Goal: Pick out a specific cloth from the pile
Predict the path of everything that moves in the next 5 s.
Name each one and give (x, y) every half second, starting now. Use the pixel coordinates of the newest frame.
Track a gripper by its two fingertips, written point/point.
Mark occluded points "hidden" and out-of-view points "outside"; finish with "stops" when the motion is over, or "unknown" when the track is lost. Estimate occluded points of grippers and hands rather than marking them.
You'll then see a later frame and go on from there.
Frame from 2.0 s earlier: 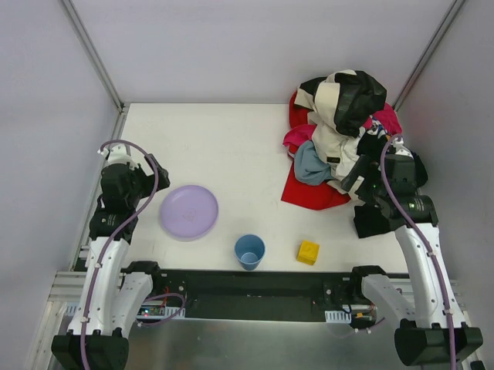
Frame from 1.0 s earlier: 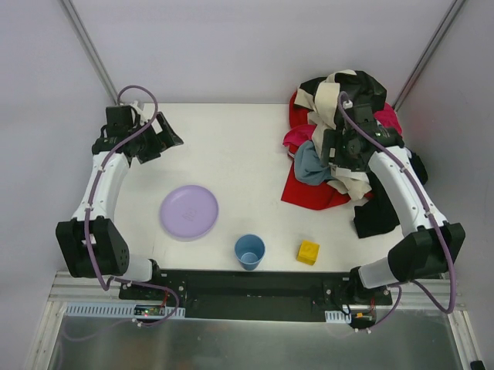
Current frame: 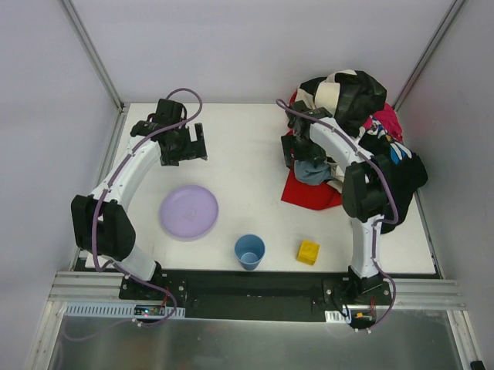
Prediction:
cream and black jacket: (342, 121) (342, 121) (342, 121) (346, 127) (357, 127) (358, 125) (358, 124) (358, 124) (358, 124) (360, 124) (366, 125)
grey-blue cloth: (311, 165) (312, 167) (310, 163) (328, 146) (366, 140) (357, 162) (353, 157) (353, 157) (353, 157) (356, 158) (365, 161)
pink cloth: (300, 136) (300, 136) (299, 136) (312, 126) (347, 116) (348, 137) (337, 136) (337, 136) (337, 136) (340, 136) hidden
left gripper: (199, 123)/(181, 127) (203, 114)/(185, 118) (203, 111)/(186, 115) (212, 112)/(194, 117) (231, 115)/(214, 118) (240, 132)/(214, 140) (237, 134)/(212, 143) (237, 140)/(212, 149) (236, 144)/(210, 153) (234, 148)/(208, 157) (234, 148)/(209, 157)
right gripper: (289, 166)/(312, 166) (306, 169)/(310, 168) (309, 151)/(314, 150) (338, 126)/(342, 126) (389, 123)/(393, 125) (378, 162)/(383, 165) (373, 144)/(391, 152) (331, 144)/(351, 147) (294, 163)/(319, 163) (305, 167)/(328, 171) (324, 168)/(339, 172)

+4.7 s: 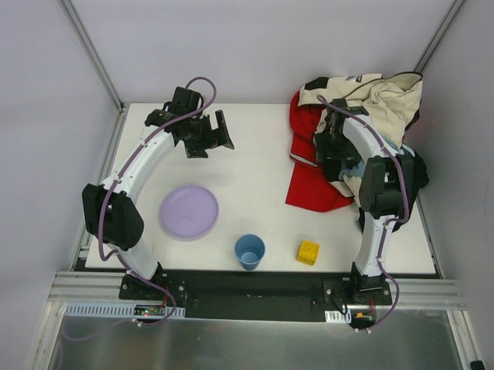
red garment with striped trim: (320, 160) (321, 160) (321, 160) (320, 159) (320, 157) (323, 159) (325, 163) (325, 163) (326, 163) (320, 166) (301, 172)
cream and black jacket: (365, 125) (366, 125) (367, 126) (365, 126) (370, 123) (375, 132) (380, 141) (381, 142) (380, 142) (374, 146) (367, 151)
grey-blue cloth: (364, 160) (365, 162) (366, 163) (364, 155) (384, 148) (401, 167) (417, 186) (418, 187) (418, 187) (416, 187) hidden
pink cloth: hidden hidden hidden hidden (370, 113) (391, 126) (411, 139) (412, 140) (412, 140) (412, 140) (414, 149)
black garment with blue print: (392, 189) (394, 189) (395, 190) (393, 191) (391, 197) (392, 206) (393, 215) (393, 215) (393, 215) (386, 220) (367, 228)
left gripper: (234, 148)/(208, 157) (234, 149)/(209, 157) (235, 148)/(209, 156) (236, 142)/(211, 151) (239, 139)/(214, 149) (265, 141)/(241, 153) (292, 144)/(270, 158) (305, 155)/(289, 171) (310, 151)/(305, 157) (296, 139)/(293, 142) (268, 136)/(266, 139)
right gripper: (319, 163)/(339, 170) (329, 173)/(338, 175) (333, 177)/(337, 177) (340, 148)/(344, 148) (369, 125)/(374, 126) (389, 147)/(393, 149) (408, 170)/(411, 174) stops

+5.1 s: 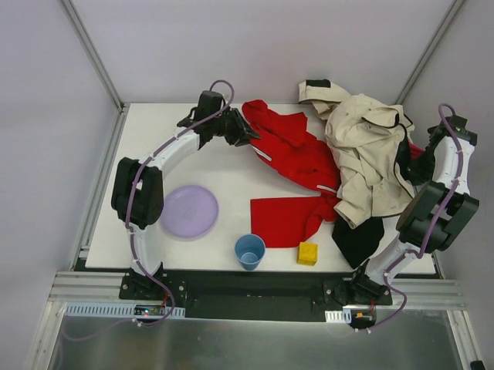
red garment with striped trim: (294, 173) (295, 175) (296, 175) (299, 174) (300, 174) (298, 171) (283, 170) stops
black garment with blue print: (361, 230) (361, 230) (362, 230) (364, 232) (365, 232) (357, 229) (339, 221) stops
left gripper: (260, 136)/(258, 140) (282, 152)/(266, 162) (296, 158)/(274, 172) (298, 167)/(289, 173) (296, 170)/(293, 173) (286, 138)/(283, 141) (267, 112)/(265, 116) (283, 136)/(266, 148) (294, 153)/(274, 166) (285, 162)/(278, 166) (273, 168)/(256, 177)

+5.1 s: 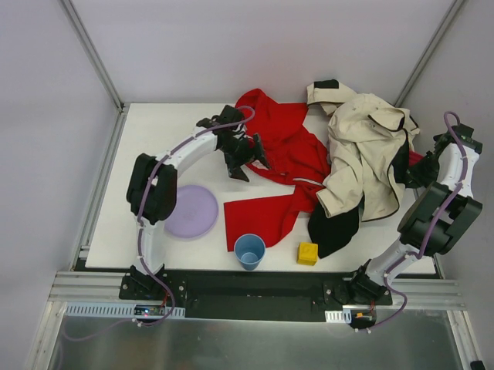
red garment with striped trim: (279, 169) (279, 169) (283, 169) (289, 171) (294, 171) (286, 163) (250, 133) (195, 104) (170, 113) (202, 145) (202, 148)
black garment with blue print: (337, 220) (337, 220) (339, 222) (343, 224) (348, 227) (341, 224) (327, 214) (331, 217) stops
left gripper: (269, 169)/(249, 181) (260, 150)/(242, 166) (279, 142)/(264, 157) (297, 150)/(285, 160) (301, 149)/(298, 152) (285, 111)/(282, 114) (223, 42)/(220, 47) (134, 8)/(131, 14) (130, 30)/(127, 35) (179, 107)/(174, 113) (180, 126)/(166, 148)

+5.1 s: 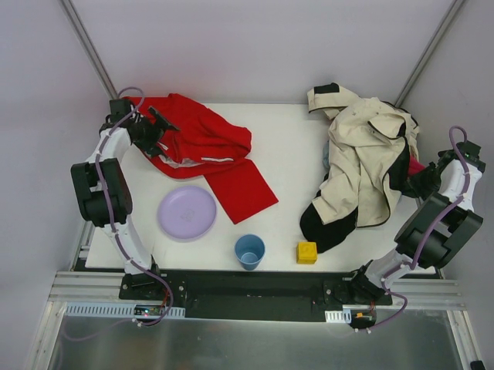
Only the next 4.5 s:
red garment with striped trim: (202, 149) (202, 150) (202, 150) (202, 149) (200, 147) (198, 141) (190, 130) (183, 132) (183, 140) (184, 140)
grey-blue cloth: hidden hidden (387, 196) (388, 197) (388, 197) (388, 197) (388, 197) (388, 197) (391, 200) (396, 207)
pink cloth: (415, 168) (415, 168) (414, 169) (413, 170) (413, 170) (413, 170) (413, 170) (413, 170) (412, 175) (411, 185)
left gripper: (180, 129)/(164, 155) (188, 116)/(165, 134) (247, 173)/(220, 172) (253, 198)/(231, 194) (244, 195)/(235, 193) (241, 165)/(237, 164) (192, 114)/(188, 116) (147, 124)/(144, 127) (148, 140)/(141, 150) (150, 119)/(137, 143)
right gripper: (404, 183)/(408, 187) (404, 183)/(408, 187) (403, 184)/(407, 188) (403, 185)/(406, 189) (403, 185)/(406, 189) (403, 185)/(406, 189) (404, 184)/(407, 188) (404, 184)/(407, 188) (401, 179)/(408, 191) (396, 167)/(410, 198)

